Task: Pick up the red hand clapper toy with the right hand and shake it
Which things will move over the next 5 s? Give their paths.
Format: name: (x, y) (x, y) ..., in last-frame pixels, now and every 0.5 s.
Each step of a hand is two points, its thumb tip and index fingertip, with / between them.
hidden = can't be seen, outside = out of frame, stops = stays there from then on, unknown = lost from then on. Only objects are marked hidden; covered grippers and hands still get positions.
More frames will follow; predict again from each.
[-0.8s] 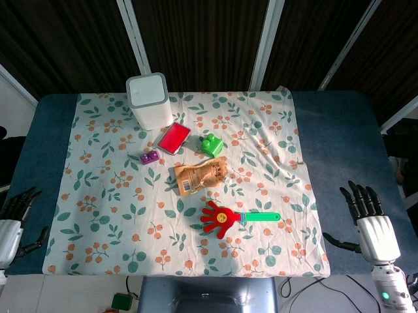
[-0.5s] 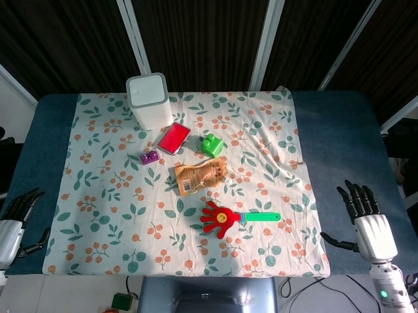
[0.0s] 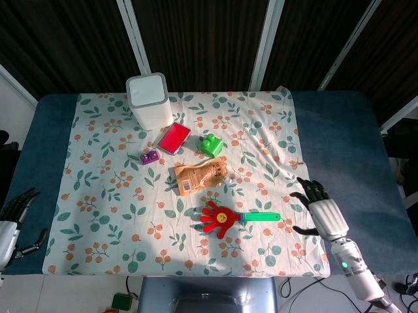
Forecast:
red hand clapper toy: (235, 218) (235, 218) (235, 218) (235, 218) (235, 217) (234, 214) (232, 207) (231, 198) (235, 190) (252, 191) (246, 191)
right robot hand: (293, 228)/(290, 194) (273, 225)/(270, 200) (255, 224)/(253, 207) (250, 224)/(249, 211) (249, 221)/(249, 211) (248, 218)/(248, 208) (247, 212)/(247, 203) (246, 206)/(248, 197) (249, 203)/(252, 193) (266, 205)/(268, 193) (259, 206)/(262, 195)

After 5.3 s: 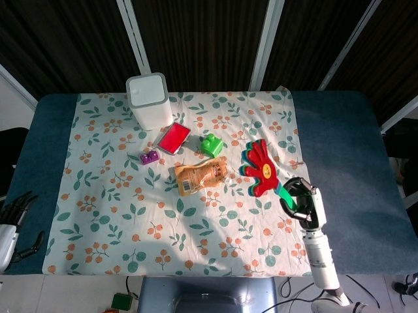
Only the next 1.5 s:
red hand clapper toy: (270, 178) (254, 184) (227, 200) (219, 205)
right robot hand: (281, 200)/(283, 188) (267, 201)/(270, 190) (244, 208)/(246, 198) (242, 208)/(242, 199)

